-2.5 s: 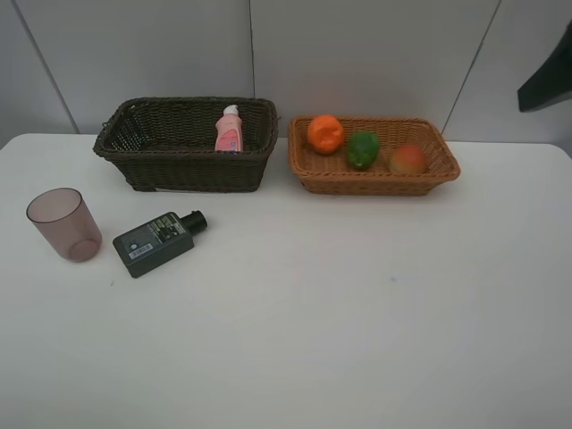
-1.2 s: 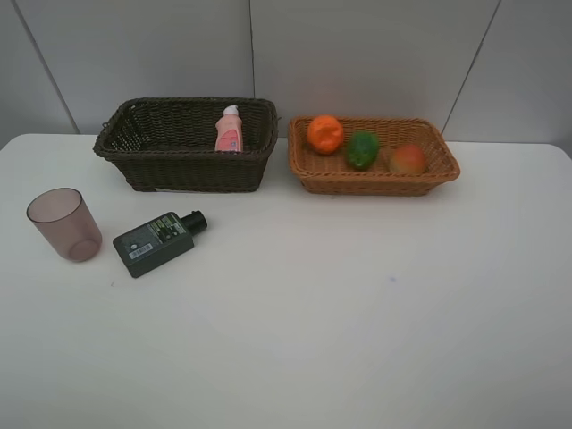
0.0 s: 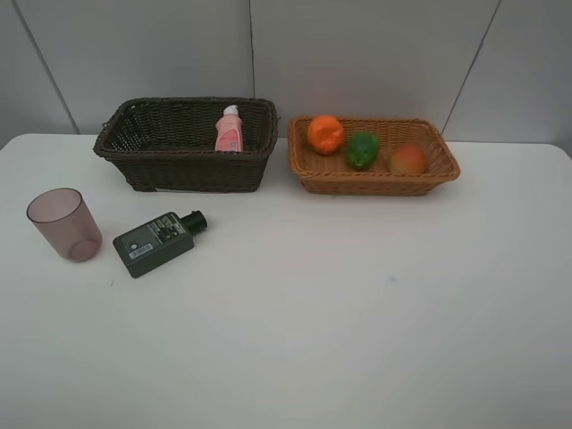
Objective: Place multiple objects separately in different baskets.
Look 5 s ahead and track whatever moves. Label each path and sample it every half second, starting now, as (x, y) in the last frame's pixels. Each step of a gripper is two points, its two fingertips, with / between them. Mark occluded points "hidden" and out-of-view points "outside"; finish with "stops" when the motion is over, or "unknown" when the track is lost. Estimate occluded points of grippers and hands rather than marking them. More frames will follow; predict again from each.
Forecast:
left gripper: outside outside outside outside outside outside (57, 202)/(61, 185) (98, 214)/(99, 197) (116, 232)/(94, 216) (113, 236)/(86, 227) (105, 237)/(87, 233)

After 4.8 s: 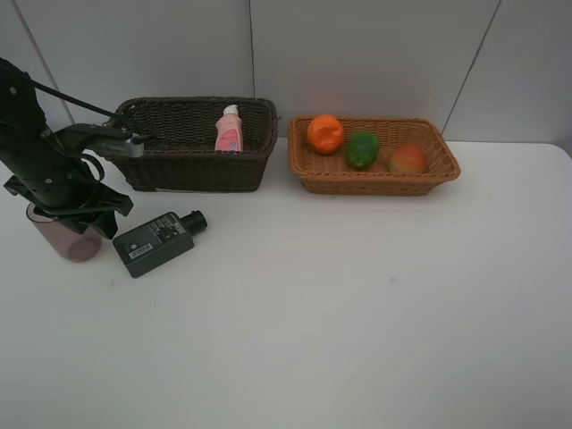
translucent pink cup: (65, 225) (71, 227) (68, 191) (65, 155) (77, 107) (113, 88) (145, 121) (155, 131) stops
left gripper: (110, 238)/(82, 232) (99, 234)/(92, 233) (98, 197)/(91, 195) (96, 159)/(90, 157) (109, 109)/(103, 108) (140, 90)/(134, 88) (164, 124)/(158, 122) (181, 130)/(158, 130) (189, 122)/(146, 123) (181, 131)/(135, 122) (184, 182)/(153, 164)

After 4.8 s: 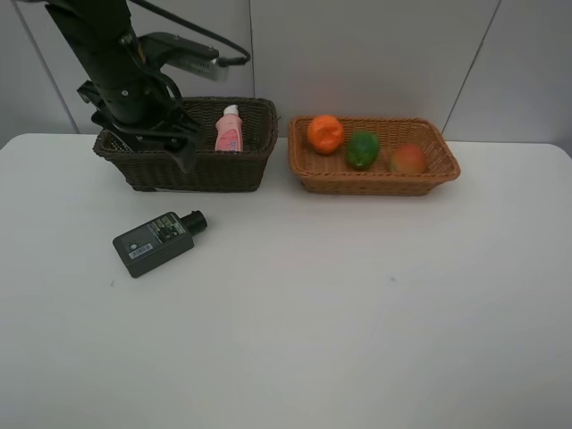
black rectangular bottle: (158, 243) (158, 243) (158, 243) (158, 243) (158, 243) (158, 243) (159, 244) (160, 245) (160, 244) (167, 214) (182, 144)
left gripper: (187, 172)/(154, 155) (179, 204)/(153, 185) (171, 237)/(151, 214) (172, 256)/(151, 229) (174, 260)/(153, 233) (174, 266)/(153, 238) (174, 266)/(154, 240) (173, 266)/(156, 242) (173, 266)/(156, 242) (184, 232)/(162, 212) (207, 155)/(173, 145)

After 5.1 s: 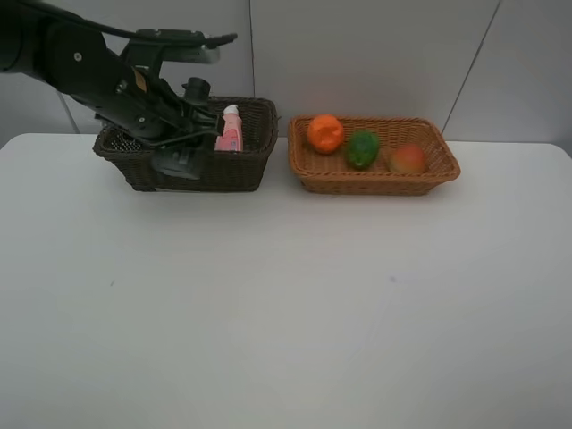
black rectangular bottle: (185, 133) (192, 94) (195, 96) (202, 110) (203, 116) (201, 132) (200, 140) stops
left gripper: (211, 143)/(175, 134) (213, 95)/(178, 90) (215, 97)/(179, 92) (223, 110)/(186, 105) (224, 113)/(186, 107) (227, 116)/(179, 108) (219, 116)/(178, 105) (196, 97)/(177, 83) (105, 133)/(84, 119) outside outside

